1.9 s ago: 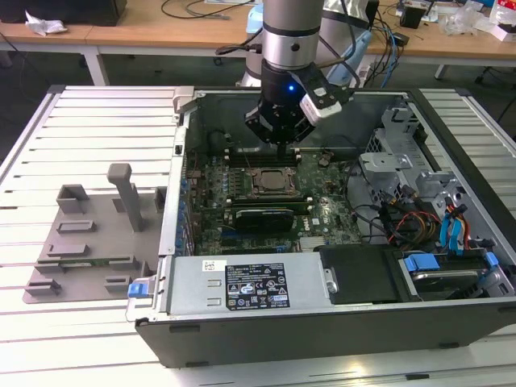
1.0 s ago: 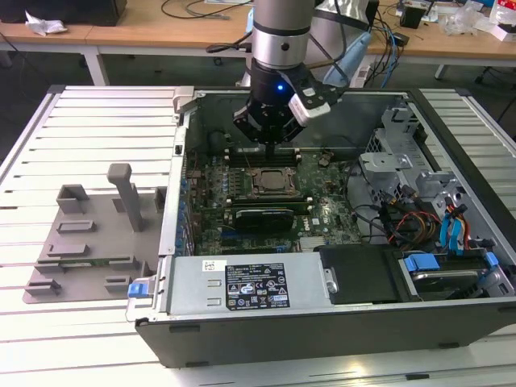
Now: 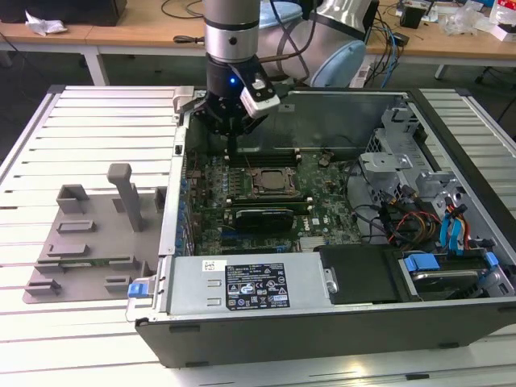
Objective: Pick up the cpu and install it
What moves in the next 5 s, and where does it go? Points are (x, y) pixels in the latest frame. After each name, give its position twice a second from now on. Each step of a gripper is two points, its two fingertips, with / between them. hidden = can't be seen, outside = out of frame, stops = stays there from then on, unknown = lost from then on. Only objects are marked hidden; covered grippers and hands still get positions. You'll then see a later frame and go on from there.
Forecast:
thin metal socket lever: (247, 159) (248, 159) (249, 159) (252, 158) (264, 160) (268, 160) stops
gripper: (233, 156)/(232, 156) (238, 152)/(238, 152) (243, 152)/(243, 152) (247, 152)/(247, 152) (252, 152)/(252, 152) (256, 152)/(255, 152) (259, 154)/(259, 154) (260, 155)/(260, 155) (260, 158)/(260, 158) stops

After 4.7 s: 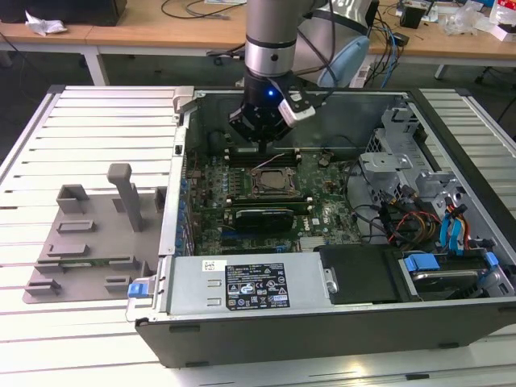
gripper: (261, 158)/(261, 158) (265, 161)/(265, 161) (268, 162)/(268, 162) (272, 163)/(272, 163) (276, 165)/(276, 165) (279, 166)/(279, 166) stops

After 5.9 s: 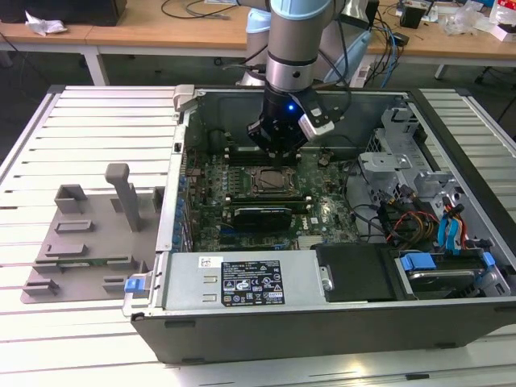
gripper: (276, 168)/(276, 168) (269, 168)/(269, 168) (267, 162)/(267, 162) (269, 165)/(268, 165) (270, 166)/(270, 166) (270, 166)/(270, 166) (270, 166)/(270, 166) (274, 171)/(274, 171) (283, 182)/(283, 182) (282, 187)/(281, 187) (263, 190)/(263, 190)

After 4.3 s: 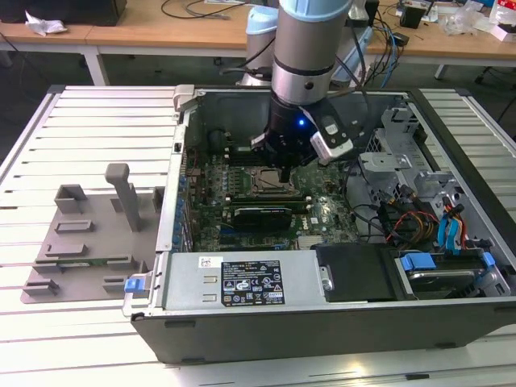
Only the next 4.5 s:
gripper: (283, 184)/(283, 184) (273, 187)/(273, 187) (260, 195)/(260, 195) (253, 198)/(252, 198) (251, 200)/(251, 200) (250, 198)/(249, 198) (249, 196)/(249, 196) (257, 195)/(257, 195) (267, 190)/(267, 190) (269, 180)/(268, 180)

